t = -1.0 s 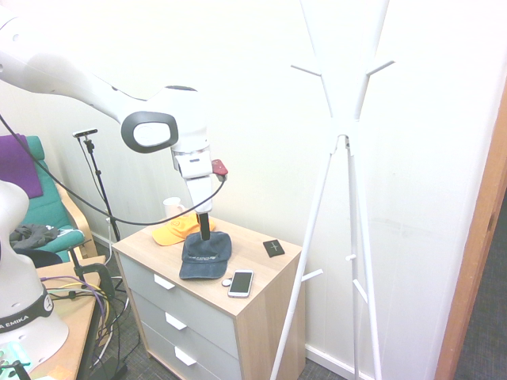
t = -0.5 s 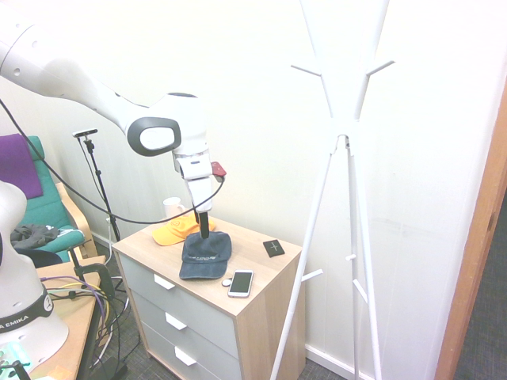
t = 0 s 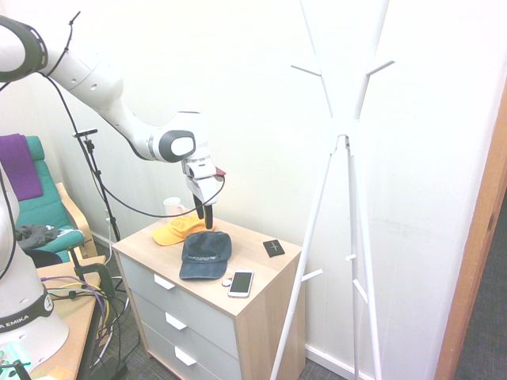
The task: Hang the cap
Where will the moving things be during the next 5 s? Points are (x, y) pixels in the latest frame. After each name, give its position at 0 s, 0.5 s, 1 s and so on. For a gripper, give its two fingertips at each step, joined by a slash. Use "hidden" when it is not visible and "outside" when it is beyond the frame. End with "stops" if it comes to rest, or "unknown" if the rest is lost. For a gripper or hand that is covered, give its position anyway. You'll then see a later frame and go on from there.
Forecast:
blue baseball cap: (205, 255) (205, 255) (205, 255) (205, 255) (206, 255) (208, 257) (214, 249) (234, 215) (244, 159) (254, 104) (264, 49)
gripper: (210, 224)/(202, 216) (215, 225)/(206, 219) (213, 231)/(204, 226) (213, 236)/(205, 230) (210, 235)/(205, 232) (212, 236)/(210, 235) (213, 220)/(213, 220) (230, 180)/(229, 181) (246, 99)/(246, 101) (239, 12)/(239, 16) outside

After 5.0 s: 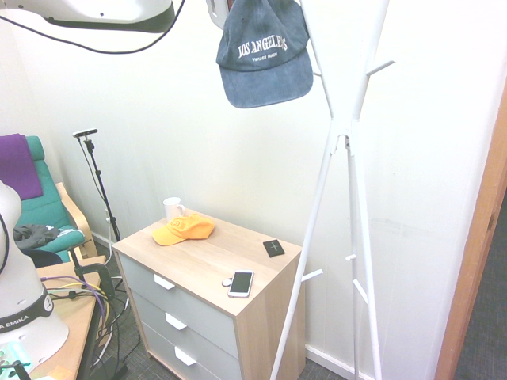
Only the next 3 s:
blue baseball cap: (264, 49) (271, 68) (279, 86) (286, 104) (289, 110) (293, 115) (295, 119)
gripper: outside (285, 41)/(285, 44) (289, 57)/(289, 60) (288, 54)/(288, 62) (286, 43)/(285, 69) (286, 41)/(285, 77) (273, 55)/(268, 80)

